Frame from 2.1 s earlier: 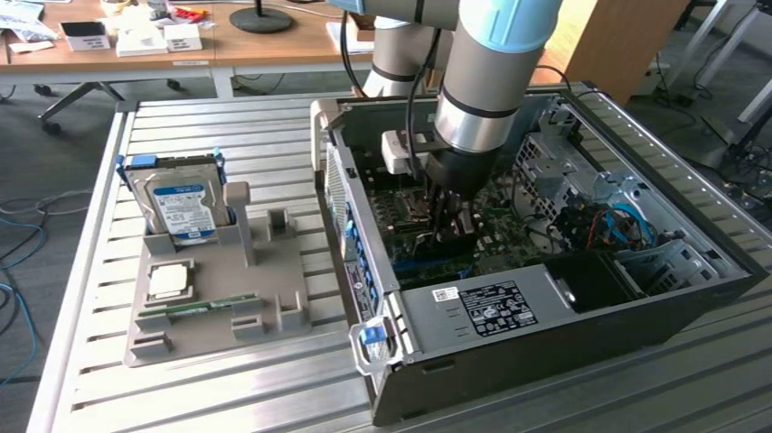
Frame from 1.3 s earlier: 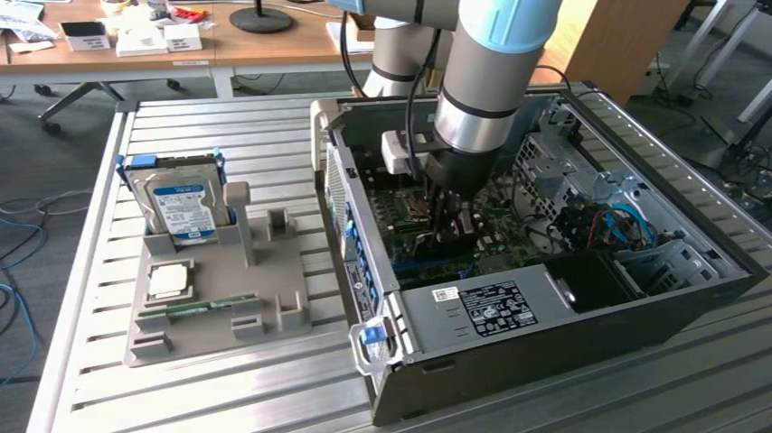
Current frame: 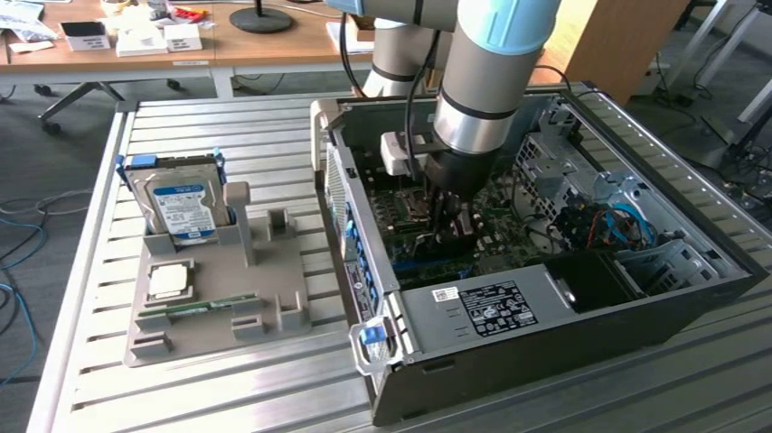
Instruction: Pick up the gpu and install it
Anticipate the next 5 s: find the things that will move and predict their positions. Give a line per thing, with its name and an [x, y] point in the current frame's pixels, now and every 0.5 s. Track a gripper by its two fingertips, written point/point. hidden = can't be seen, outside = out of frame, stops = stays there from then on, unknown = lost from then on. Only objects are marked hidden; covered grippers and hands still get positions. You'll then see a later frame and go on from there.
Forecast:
gripper: [432, 237]/[436, 247] [432, 237]/[436, 247] [432, 237]/[436, 247] [432, 238]/[435, 247] [432, 238]/[435, 247] [432, 238]/[435, 247] [430, 234]/[437, 251] [429, 230]/[438, 254] [429, 227]/[439, 255] [430, 222]/[441, 250] [432, 216]/[443, 244]

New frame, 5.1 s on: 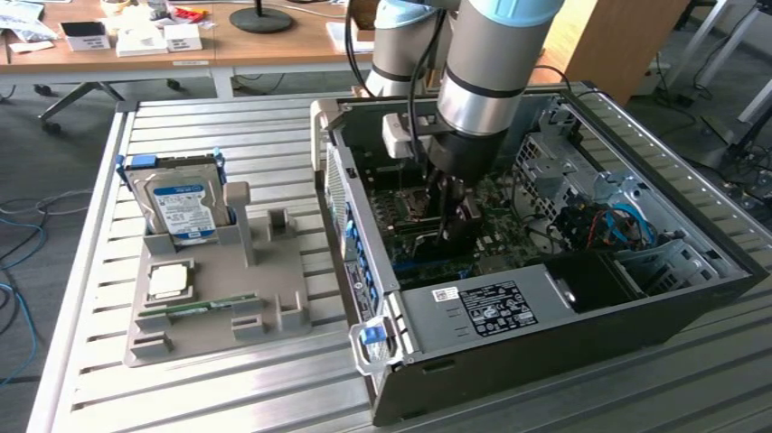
gripper: [432, 215]/[443, 243] [434, 208]/[445, 236] [435, 204]/[446, 232] [435, 204]/[446, 232] [435, 204]/[446, 232] [436, 200]/[447, 228] [436, 200]/[448, 228] [436, 200]/[448, 228] [436, 200]/[448, 228] [441, 214]/[441, 215] [441, 214]/[441, 215]

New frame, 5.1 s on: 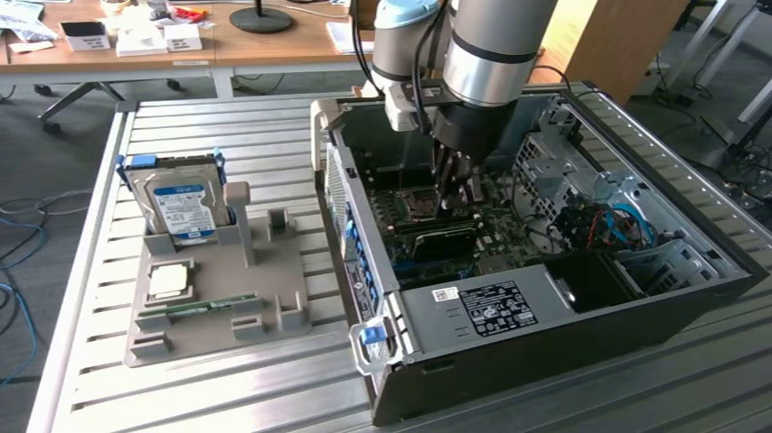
gripper: [441, 214]/[441, 215] [439, 213]/[439, 213] [438, 217]/[438, 217] [436, 221]/[437, 221] [436, 222]/[436, 223] [435, 223]/[436, 224] [435, 226]/[435, 226] stops

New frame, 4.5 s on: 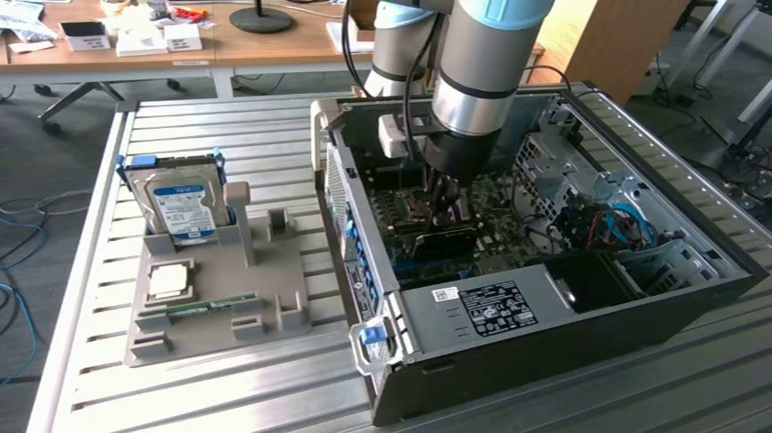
gripper: [433, 230]/[433, 230] [433, 231]/[433, 231] [433, 232]/[433, 232] [432, 232]/[432, 233] [432, 233]/[432, 233] [431, 233]/[432, 233] [432, 232]/[432, 232] [433, 226]/[433, 227] [435, 219]/[435, 219] [438, 211]/[438, 211] [439, 204]/[439, 204]

